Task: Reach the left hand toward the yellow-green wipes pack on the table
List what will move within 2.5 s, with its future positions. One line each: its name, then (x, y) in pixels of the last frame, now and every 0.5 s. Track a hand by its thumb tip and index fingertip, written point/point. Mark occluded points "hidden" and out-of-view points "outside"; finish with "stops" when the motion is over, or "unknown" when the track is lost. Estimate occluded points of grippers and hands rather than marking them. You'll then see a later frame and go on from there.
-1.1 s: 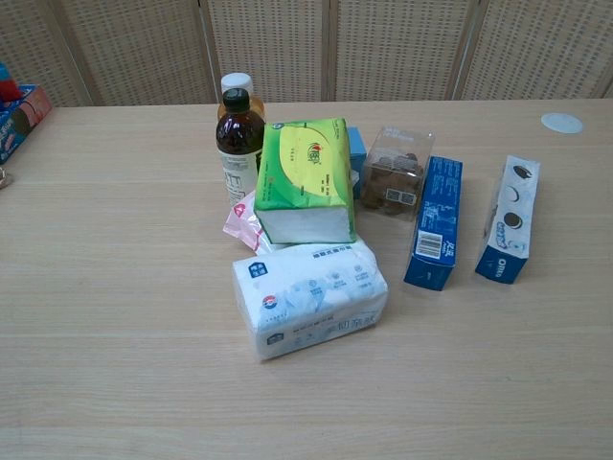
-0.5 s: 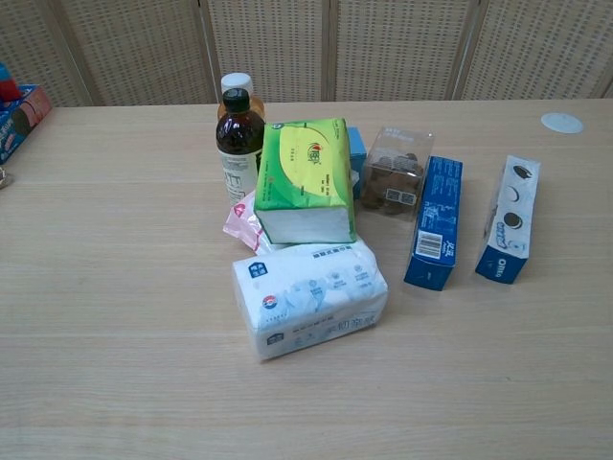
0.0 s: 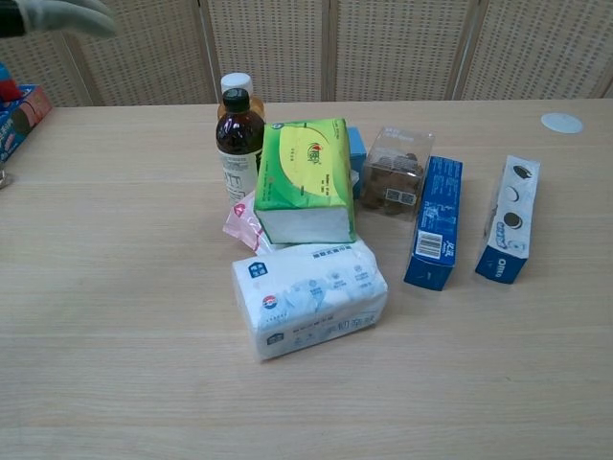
yellow-green wipes pack: (305, 180) (305, 180) (305, 180) (305, 180) (314, 168) (301, 44)
five-fingered robot hand: (0, 81)/(116, 31) (181, 172)/(313, 117) (235, 183)/(367, 162) (258, 209)/(382, 201) (265, 203)/(374, 191) (244, 90)/(378, 36)

